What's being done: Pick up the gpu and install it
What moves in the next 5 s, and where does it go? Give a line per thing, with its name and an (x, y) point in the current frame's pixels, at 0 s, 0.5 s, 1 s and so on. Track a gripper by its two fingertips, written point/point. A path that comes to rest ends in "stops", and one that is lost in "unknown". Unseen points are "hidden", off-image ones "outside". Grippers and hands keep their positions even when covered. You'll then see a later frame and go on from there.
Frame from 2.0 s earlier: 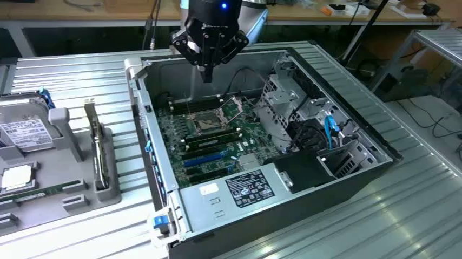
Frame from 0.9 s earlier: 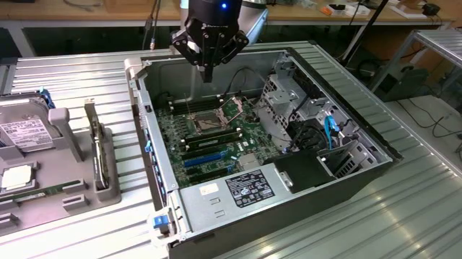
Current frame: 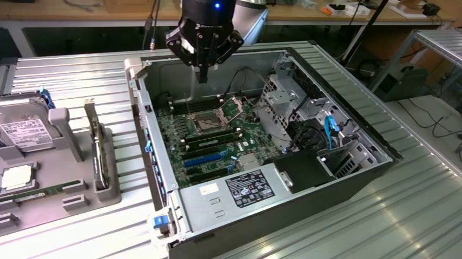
gripper: (201, 79)/(200, 79) (199, 79)/(198, 79) (193, 80)/(192, 80) (184, 81)/(184, 81) (179, 81)/(179, 81) (175, 82)/(175, 82) (170, 82)/(170, 82) (166, 83)/(165, 83) (160, 83)/(160, 83) (153, 84)/(153, 84) (147, 85)/(147, 85)

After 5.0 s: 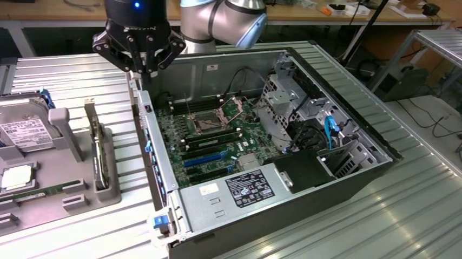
gripper: (147, 85)/(147, 85) (139, 86)/(139, 86) (135, 86)/(134, 86) (130, 87)/(129, 87) (123, 87)/(123, 87) (118, 87)/(117, 87) (112, 87)/(112, 87) (103, 88)/(103, 88) (97, 88)/(97, 88) (91, 88)/(90, 88) (85, 88)/(84, 88)

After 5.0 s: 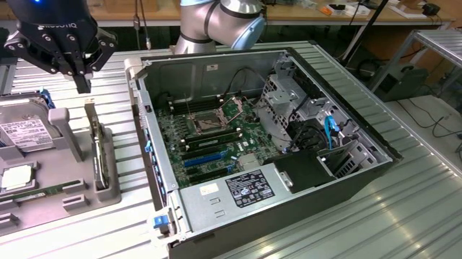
gripper: (85, 88)/(84, 88) (80, 88)/(80, 88) (80, 88)/(80, 88) (80, 88)/(80, 88) (82, 88)/(78, 88) (89, 87)/(70, 89) (89, 87)/(70, 89) (94, 86)/(65, 89) (94, 87)/(65, 89) (95, 89)/(66, 91) (96, 94)/(68, 96)

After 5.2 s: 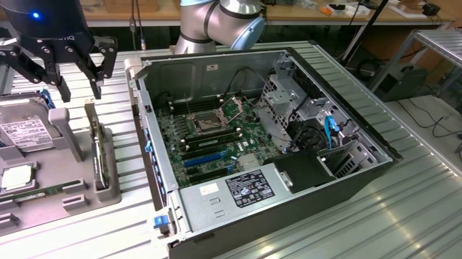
gripper: (97, 95)/(69, 98) (98, 100)/(71, 103) (99, 104)/(73, 106) (100, 108)/(74, 111) (101, 112)/(75, 114) (102, 115)/(76, 118) (103, 118)/(77, 121) (104, 121)/(78, 124) (105, 124)/(80, 127) (105, 125)/(80, 129) (106, 128)/(81, 131)

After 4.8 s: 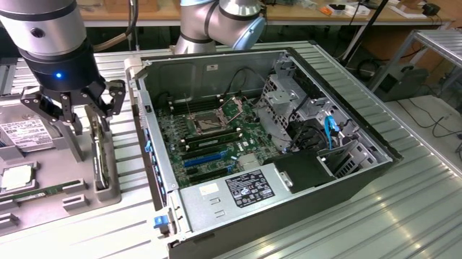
gripper: (105, 126)/(80, 130) (106, 129)/(81, 132) (106, 132)/(81, 135) (105, 135)/(80, 138) (105, 138)/(80, 141) (106, 142)/(82, 145) (106, 145)/(83, 148) (107, 148)/(84, 152) (108, 151)/(85, 155) stops

